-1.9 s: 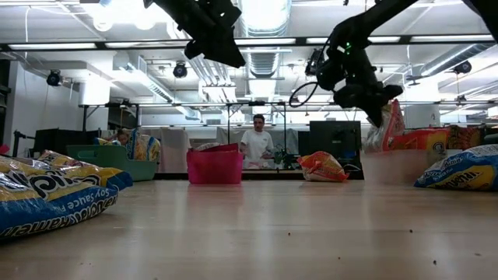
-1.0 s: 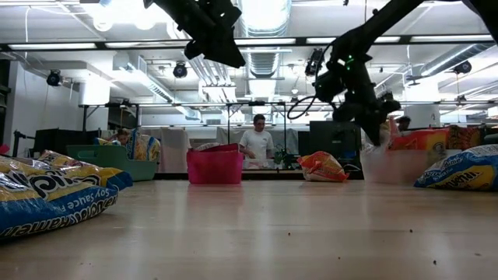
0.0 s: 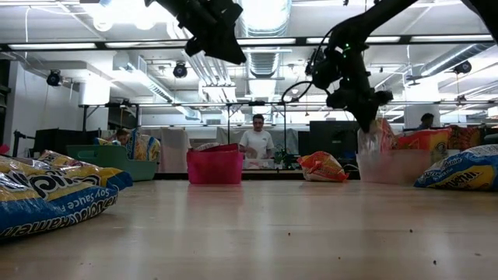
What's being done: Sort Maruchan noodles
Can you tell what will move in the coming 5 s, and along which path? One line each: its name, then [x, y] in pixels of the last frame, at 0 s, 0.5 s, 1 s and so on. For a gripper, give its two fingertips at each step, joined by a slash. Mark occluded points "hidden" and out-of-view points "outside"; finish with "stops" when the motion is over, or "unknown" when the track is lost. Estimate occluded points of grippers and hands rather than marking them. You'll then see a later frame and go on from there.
orange ramen packet: [377, 144] [378, 146] [379, 150] stops
robot's left gripper: [240, 61]/[243, 59] [240, 60]/[243, 58] [238, 61]/[241, 60] [238, 61]/[241, 60] [232, 70]/[235, 67] [217, 85]/[221, 81] [219, 83]/[223, 80] [218, 84]/[222, 81] [222, 81]/[226, 78] [222, 81]/[226, 78] [223, 77]/[227, 74]
robot's right gripper: [369, 131]/[370, 131] [371, 122]/[372, 122] [384, 131]/[384, 131] [378, 131]/[379, 131] [330, 103]/[330, 103] [304, 109]/[307, 111] [281, 119]/[292, 125] [279, 126]/[291, 132] [298, 142]/[310, 142] [308, 168]/[320, 167] [308, 168]/[309, 168]

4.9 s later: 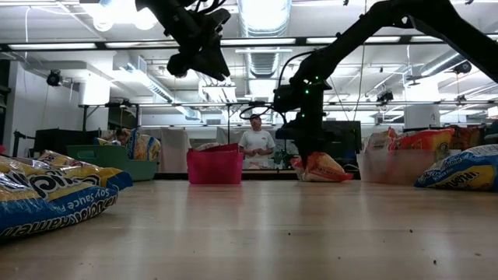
orange ramen packet: [321, 168] [302, 156] [286, 110] [307, 48] [359, 61] [296, 2] [282, 6] [287, 74] [291, 142] [291, 170] [290, 170]
robot's left gripper: [223, 78]/[227, 75] [226, 74]/[230, 70] [231, 58]/[235, 54] [228, 2]/outside outside outside outside [261, 10]/outside [272, 1]/outside [260, 1]/outside [257, 3]/[258, 2]
robot's right gripper: [308, 168]/[311, 168] [296, 148]/[296, 148] [287, 96]/[287, 96] [307, 36]/[307, 36] [350, 44]/[350, 44] outside outside outside outside [269, 11]/[269, 11] [322, 133]/[322, 133]

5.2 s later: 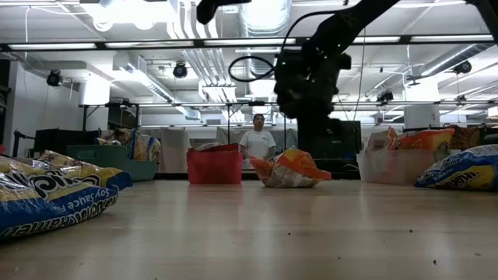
orange ramen packet: [290, 170] [287, 171] [284, 173] [283, 173] [283, 173] [280, 173] [276, 173] [277, 163] [280, 150] [326, 106] [388, 100]
robot's left gripper: outside outside [221, 45]/[222, 44] [246, 115]/[246, 114] [266, 150]/[266, 150] [255, 178]/[255, 178] [250, 181]/[250, 181] [251, 180]/[251, 180] [241, 127]/[241, 127] [223, 55]/[223, 55] [217, 49]/[217, 49]
robot's right gripper: [303, 147]/[303, 147] [284, 170]/[284, 170] [292, 109]/[292, 109] [315, 136]/[315, 136] [310, 146]/[321, 155] [288, 153]/[310, 173] [268, 151]/[284, 174] [266, 160]/[273, 171] [273, 138]/[273, 139] [319, 92]/[319, 92] [382, 98]/[382, 98]

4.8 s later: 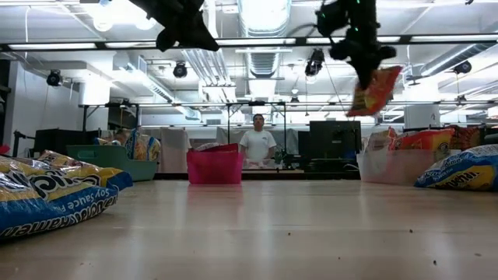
orange ramen packet: [375, 92] [408, 112] [415, 130] [419, 137] [418, 138] [414, 138] [412, 139] stops
orange ramen packet: [422, 152] [422, 152] [421, 153] [421, 156] [421, 157] [419, 157] [417, 157] [413, 158] stops
red ramen packet: [68, 171] [68, 171] [68, 171] [68, 171] [68, 171] [68, 171] [68, 171] [68, 171] [68, 171] [67, 171] [80, 167]
robot's left gripper: [217, 47]/[217, 47] [218, 50]/[218, 50] [217, 51]/[217, 51] [221, 53]/[221, 53] [222, 31]/[222, 31] [218, 12]/[218, 12] [210, 28]/[210, 28] [131, 98]/[131, 98] [99, 148]/[106, 150] [81, 176]/[100, 183] [87, 182]/[93, 184]
robot's right gripper: [365, 88]/[366, 88] [403, 109]/[403, 109] [404, 131]/[404, 131] [412, 145]/[412, 145] [391, 128]/[394, 127] [400, 151]/[400, 151] [383, 135]/[387, 134] [358, 106]/[367, 107] [351, 90]/[360, 92] stops

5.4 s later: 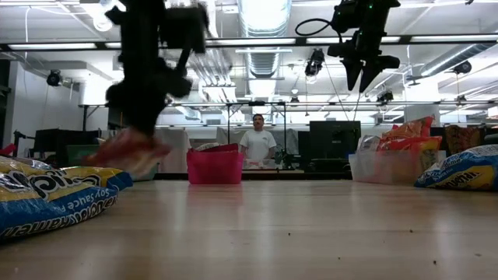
red ramen packet: [126, 154] [164, 145] [203, 136] [223, 139] [224, 147] [222, 151] [221, 153] [219, 156] stops
robot's left gripper: [144, 148]/[144, 148] [222, 66]/[222, 66] [219, 101]/[220, 100] [231, 124]/[231, 123] [238, 134]/[239, 134] [236, 144]/[241, 141] [231, 129]/[236, 125] [230, 128]/[234, 124] [228, 146]/[234, 143] [231, 128]/[237, 124] [201, 87]/[204, 80]

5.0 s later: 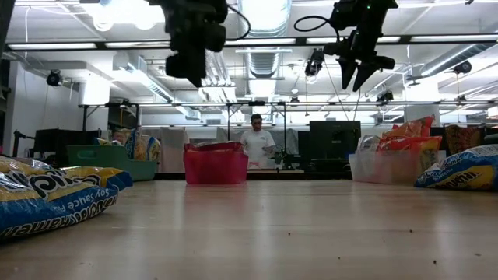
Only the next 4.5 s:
blue and yellow ramen packet: [53, 195] [53, 195] [53, 195] [50, 195] [47, 195] [58, 191] [116, 155] [169, 95] [147, 75] [120, 116]
robot's left gripper: [201, 87]/[204, 80] [138, 97]/[136, 88] [72, 111]/[68, 96] [89, 148]/[69, 133] [98, 180]/[76, 167] [81, 205]/[76, 203] [148, 133]/[148, 133] [174, 59]/[174, 59] [143, 44]/[143, 44] [123, 96]/[123, 96]

